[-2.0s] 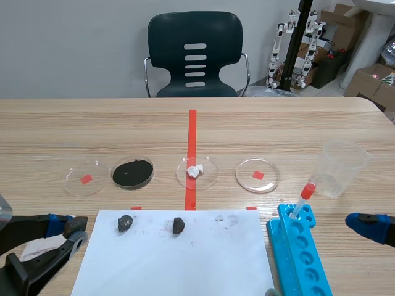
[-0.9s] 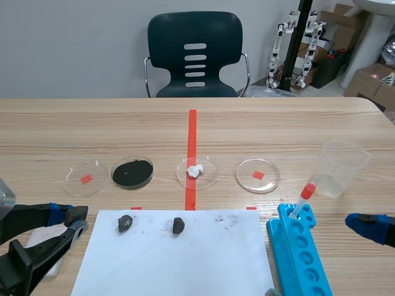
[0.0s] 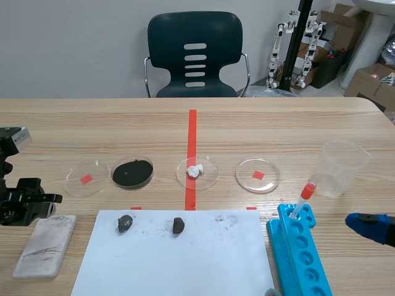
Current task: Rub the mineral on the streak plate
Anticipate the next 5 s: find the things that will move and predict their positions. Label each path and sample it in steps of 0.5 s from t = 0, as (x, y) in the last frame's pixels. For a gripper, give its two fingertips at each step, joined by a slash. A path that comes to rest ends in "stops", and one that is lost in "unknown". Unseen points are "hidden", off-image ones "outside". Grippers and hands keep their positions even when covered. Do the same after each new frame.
robot's left gripper: (47, 210)/(53, 209) (48, 225)/(54, 224) (52, 225)/(57, 223) (74, 220)/(79, 218) (60, 221)/(66, 219) (29, 232)/(36, 231) (67, 229)/(73, 228) (43, 221)/(49, 220) (79, 222)/(85, 221) (40, 226)/(47, 226) (54, 228)/(60, 228)

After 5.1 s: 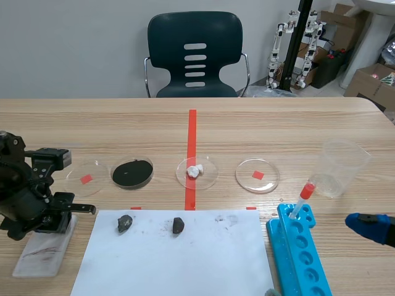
dark mineral rock: hidden hidden hidden hidden hidden hidden (74, 162) (81, 171) (82, 189) (82, 193) (82, 193)
robot's left gripper: (61, 229)/(67, 229) (62, 223)/(68, 223) (36, 225)/(43, 226) (88, 224)/(93, 223) (29, 227)/(36, 228) (54, 216)/(61, 216) (71, 169)/(78, 169) (81, 175)/(87, 176) (81, 197)/(88, 202) stops

